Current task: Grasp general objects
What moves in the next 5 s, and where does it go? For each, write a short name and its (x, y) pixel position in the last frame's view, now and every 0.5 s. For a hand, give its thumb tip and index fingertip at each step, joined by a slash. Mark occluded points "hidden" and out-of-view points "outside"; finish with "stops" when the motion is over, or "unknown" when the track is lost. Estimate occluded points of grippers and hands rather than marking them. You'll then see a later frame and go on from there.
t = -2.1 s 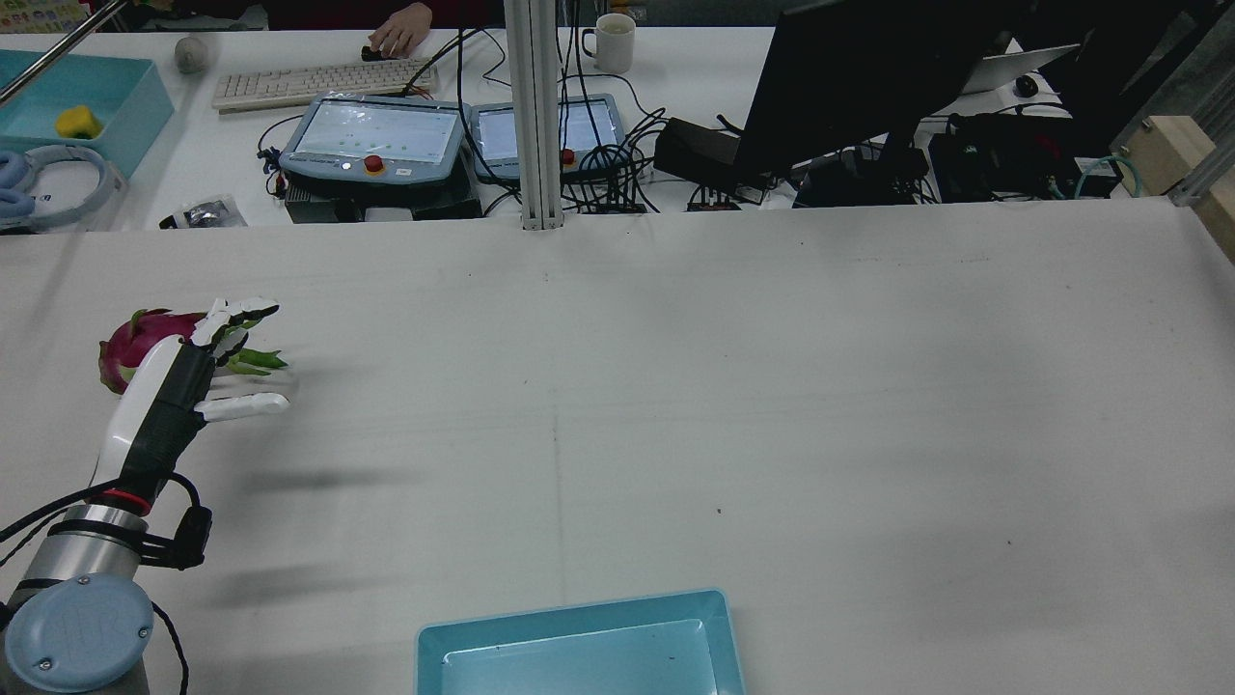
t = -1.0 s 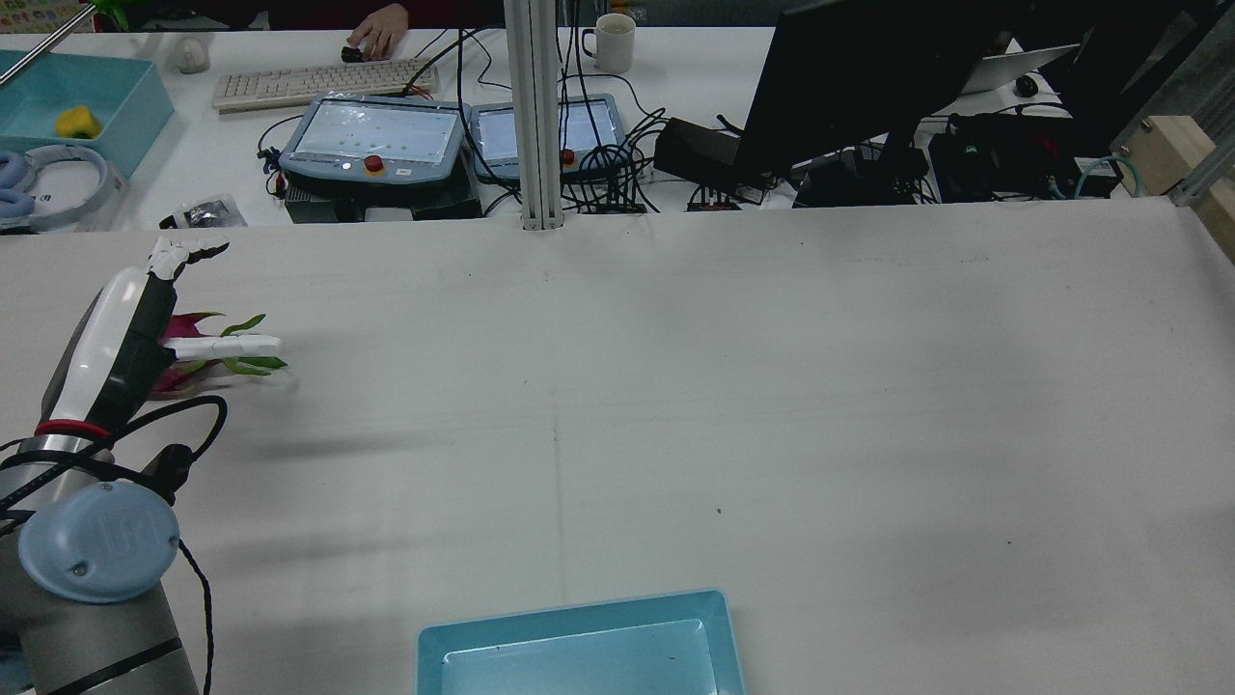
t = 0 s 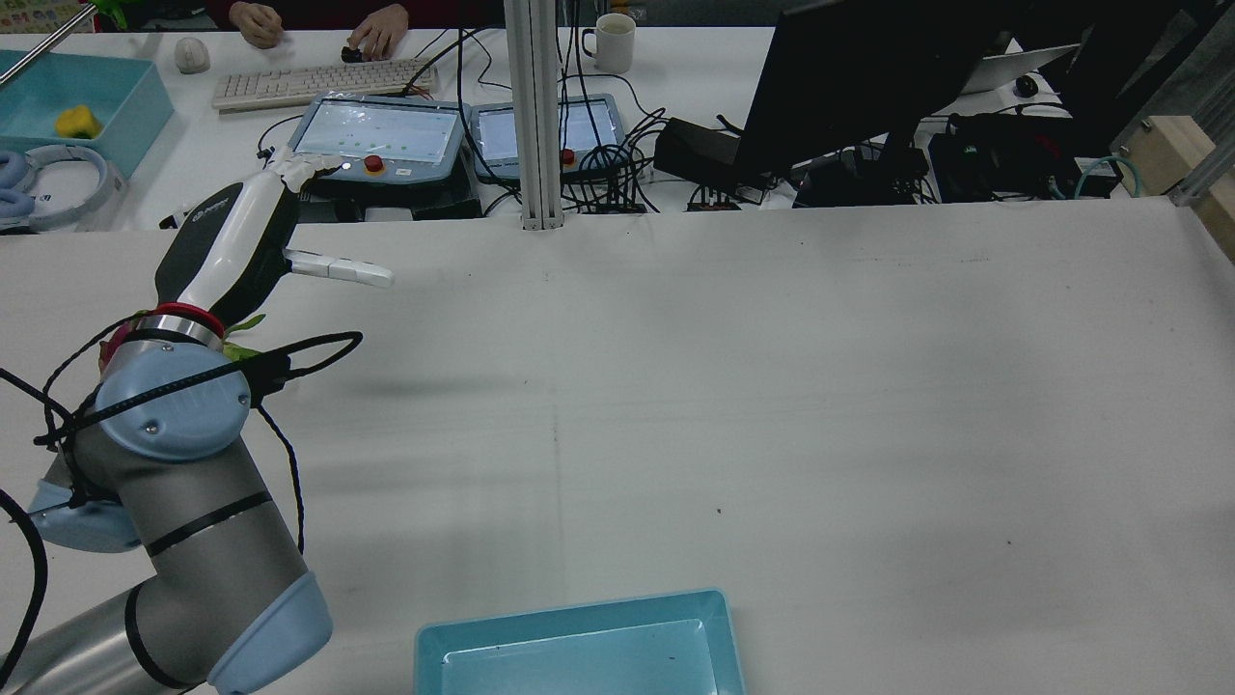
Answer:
five-fingered robot hand: (394, 280)/(347, 160) (276, 237)/(290, 155) (165, 187)/(224, 139) (85, 116)/(130, 88) (83, 114)/(81, 75) outside outside (1, 190)/(66, 84) (22, 291)/(98, 128) (134, 389)/(185, 233) (142, 382)/(180, 230)

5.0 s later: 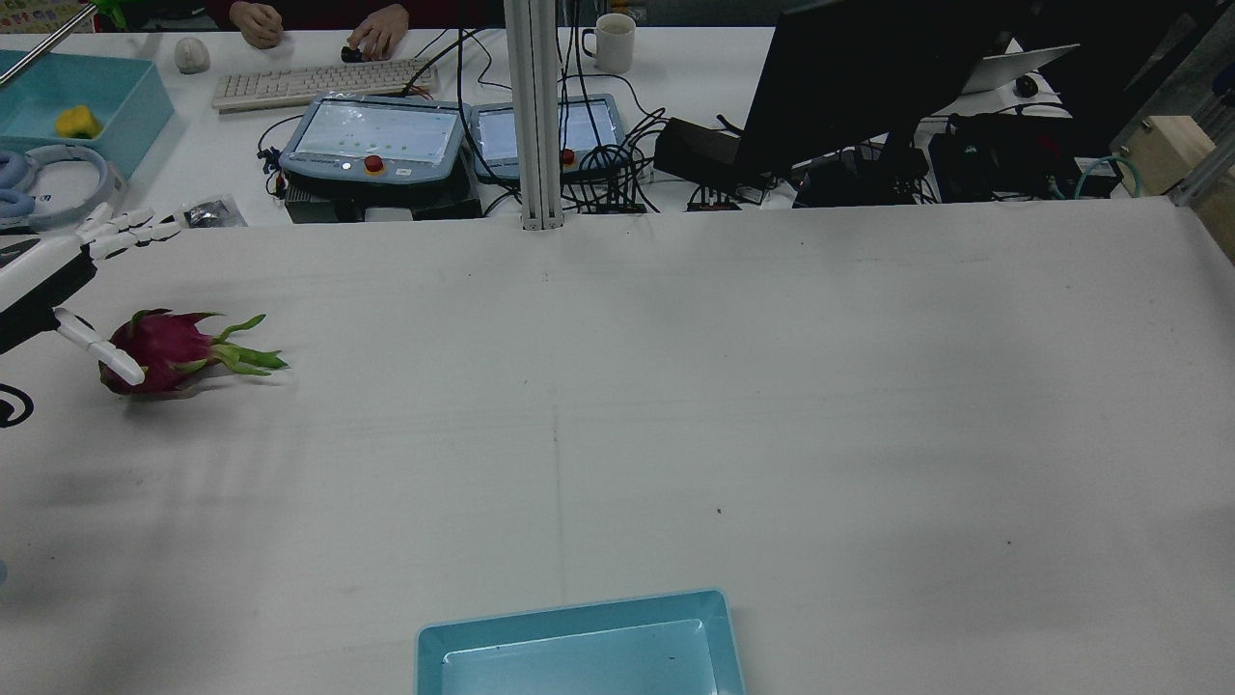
pink dragon fruit: (172, 353) (172, 353) (172, 353) (172, 353) (172, 353) (172, 353) (164, 369) (143, 413) stops
five-fingered robot hand: (139, 380)/(179, 228) (168, 402)/(183, 255) (181, 396)/(182, 256) (194, 390)/(182, 256) (214, 402)/(201, 281) (217, 393)/(205, 289) (215, 385)/(196, 304) (203, 369)/(163, 340) (199, 362)/(161, 340) (182, 354)/(121, 300) (174, 371)/(117, 332)

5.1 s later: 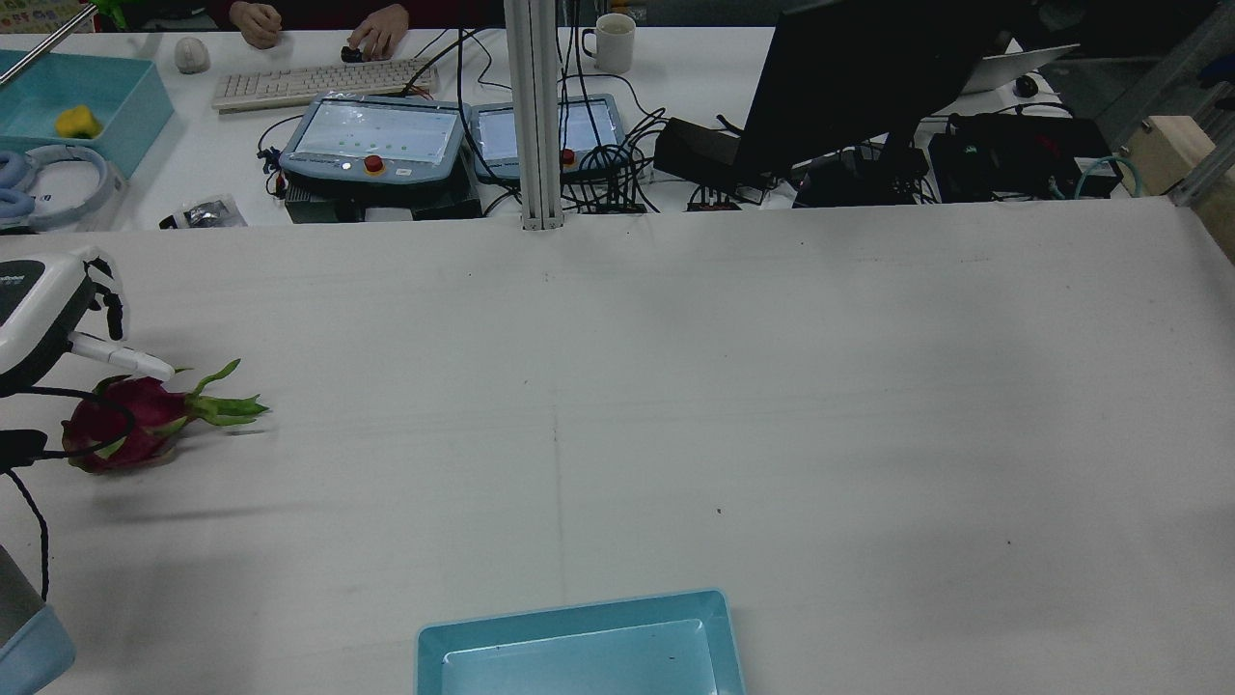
pink dragon fruit: (141, 419) (141, 419) (141, 419) (141, 419) (141, 419) (141, 419) (136, 418) (131, 416) (125, 415) (126, 417) (155, 384)
five-fingered robot hand: (174, 373)/(118, 336) (156, 398)/(146, 280) (142, 417)/(133, 273) (163, 460)/(156, 305) (165, 469)/(156, 315) (172, 466)/(161, 323) (177, 463)/(158, 338) (181, 461)/(153, 354) (186, 458)/(148, 370) (192, 433)/(141, 381) (201, 373)/(164, 342)

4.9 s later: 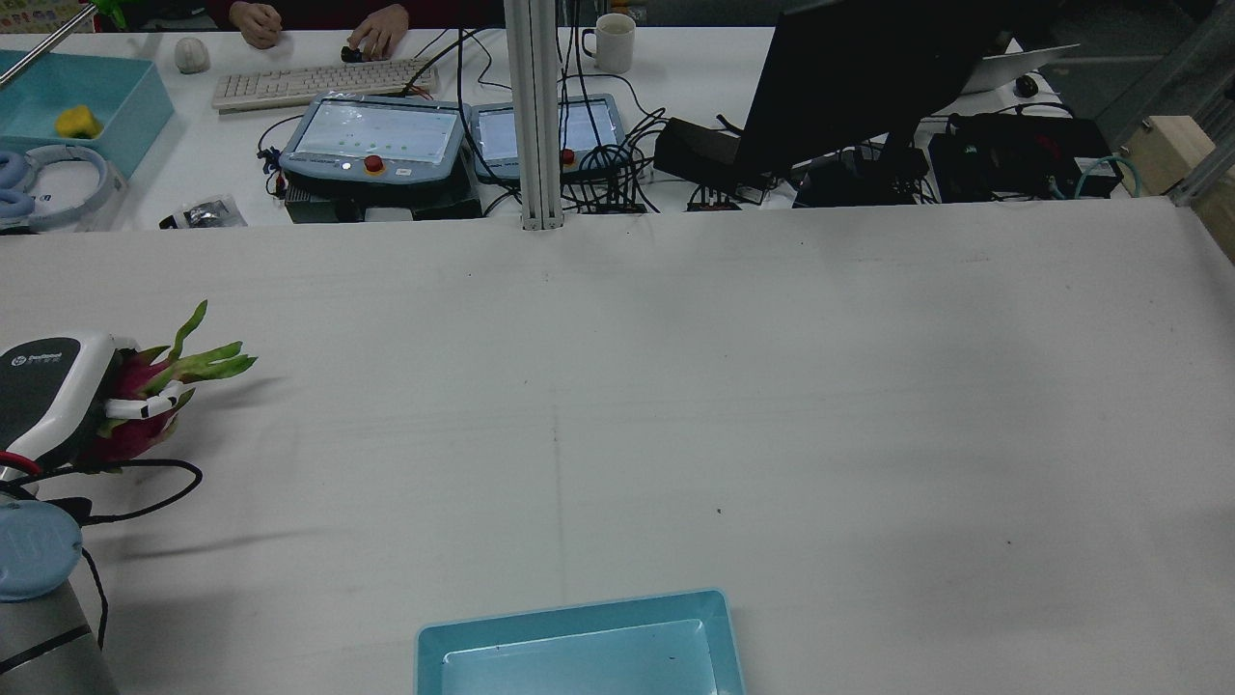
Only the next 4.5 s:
pink dragon fruit: (133, 398) (207, 351) (249, 325) (250, 272) (319, 210) (411, 297) (521, 436) (625, 569) (648, 618) (664, 653)
five-fingered robot hand: (181, 390)/(143, 357) (247, 332)/(217, 305) (287, 298)/(262, 273) (276, 235)/(264, 209) (332, 161)/(337, 138) (427, 247)/(444, 222) (542, 387)/(563, 355) (650, 521)/(675, 482) (674, 577)/(705, 530) (691, 618)/(726, 564)

